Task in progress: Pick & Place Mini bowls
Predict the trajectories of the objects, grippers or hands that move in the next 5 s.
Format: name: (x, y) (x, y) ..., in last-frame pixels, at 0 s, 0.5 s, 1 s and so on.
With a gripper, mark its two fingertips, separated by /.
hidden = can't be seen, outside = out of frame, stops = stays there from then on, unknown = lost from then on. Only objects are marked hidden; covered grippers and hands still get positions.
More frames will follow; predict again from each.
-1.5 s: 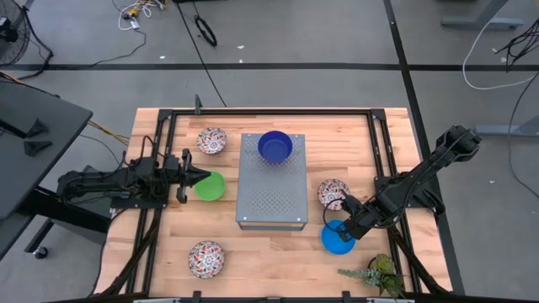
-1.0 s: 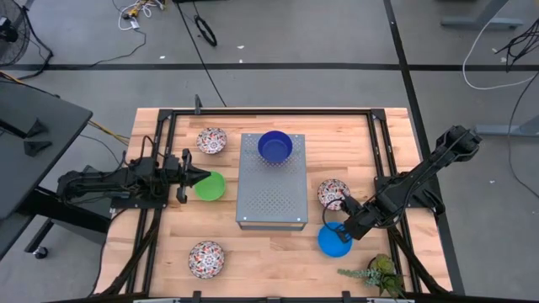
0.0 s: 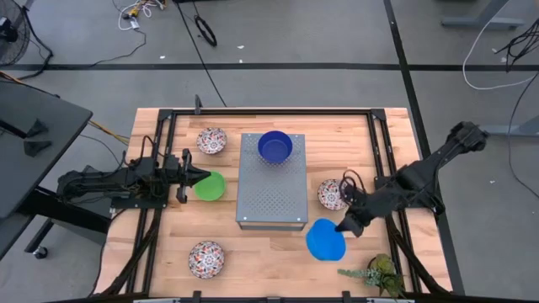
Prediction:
light blue bowl: (325, 240) (312, 204) (299, 168) (286, 140) (279, 129) (280, 121) (281, 123) (280, 130) (279, 136) stops
robot's right gripper: (335, 230)/(335, 230) (323, 199)/(323, 199) (311, 163)/(311, 163) (299, 136)/(299, 136) (291, 127)/(291, 127) (295, 124)/(295, 124) (296, 120)/(296, 120) (295, 130)/(295, 130) (293, 134)/(293, 134) (295, 137)/(295, 137) (289, 135)/(290, 135)

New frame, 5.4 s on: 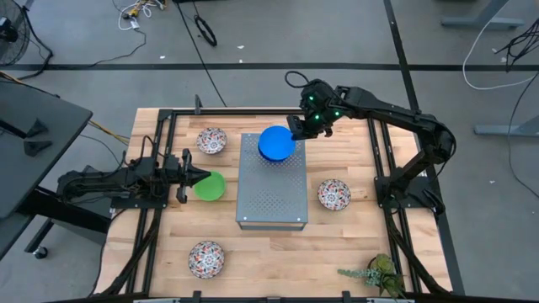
robot's right gripper: (292, 138)/(293, 138) (291, 138)/(294, 138) (284, 136)/(290, 137) (291, 128)/(294, 128) (293, 125)/(293, 124) (285, 127)/(285, 126) (283, 129)/(283, 129) (287, 136)/(287, 136) (289, 139)/(289, 139) stops

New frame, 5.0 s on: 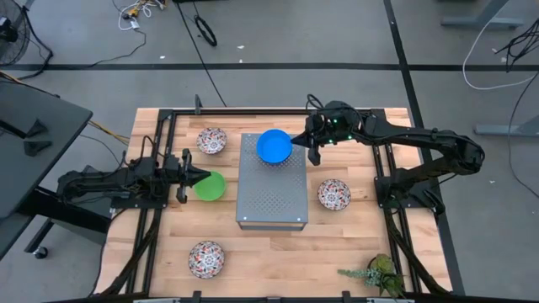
robot's right gripper: (290, 141)/(290, 141) (290, 140)/(290, 140) (283, 138)/(283, 138) (285, 139)/(285, 139) (288, 136)/(288, 136) (313, 150)/(313, 150) (334, 171)/(334, 171) (343, 174)/(343, 172) (342, 186)/(344, 178) (341, 192)/(347, 183) (341, 191)/(348, 185)

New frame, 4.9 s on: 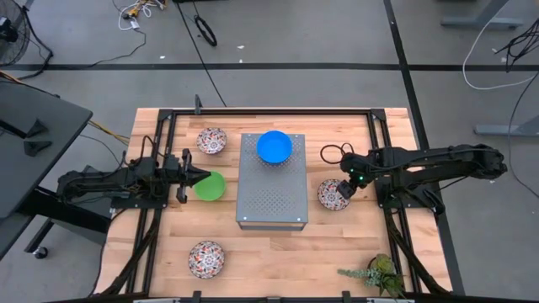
floral patterned bowl: (334, 194) (334, 194) (334, 194) (334, 194) (334, 194) (334, 194) (334, 194) (334, 194) (334, 191) (334, 189) (335, 182)
robot's right gripper: (340, 191)/(348, 185) (341, 190)/(349, 186) (341, 188)/(348, 186) (341, 188)/(348, 186) (342, 188)/(347, 187) (343, 189)/(346, 188) (344, 188)/(344, 188) (344, 188)/(344, 188) (344, 187)/(344, 187) (347, 185)/(347, 185) (347, 176)/(347, 176)

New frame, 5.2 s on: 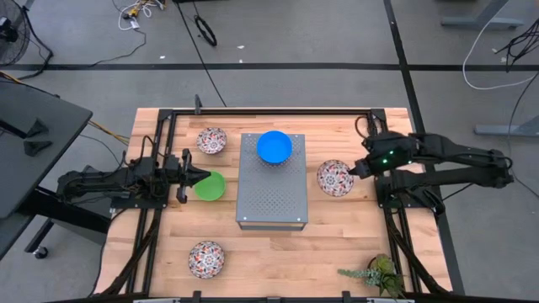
floral patterned bowl: (335, 178) (328, 174) (307, 185) (294, 190) (284, 193) (282, 190) (280, 188) (279, 186) (277, 184) (276, 187) (277, 180)
robot's right gripper: (349, 172)/(349, 172) (343, 168)/(343, 168) (321, 178)/(321, 178) (302, 184)/(302, 184) (297, 186)/(297, 186) (299, 182)/(299, 182) (293, 174)/(293, 174) (293, 177)/(293, 177) (290, 172)/(290, 172) (290, 176)/(290, 176) (291, 166)/(291, 166)

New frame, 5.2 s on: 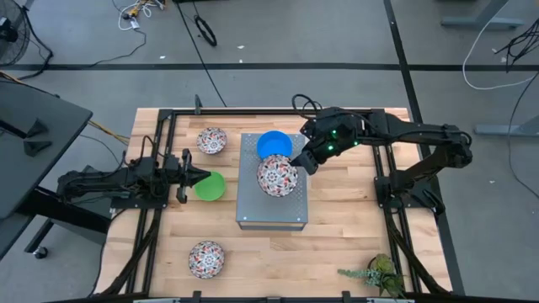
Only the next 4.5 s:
floral patterned bowl: (277, 176) (277, 172) (276, 180) (275, 189) (275, 194) (278, 191) (278, 191) stops
robot's right gripper: (291, 164)/(291, 164) (292, 160)/(292, 160) (287, 161)/(287, 161) (285, 178)/(285, 178) stops

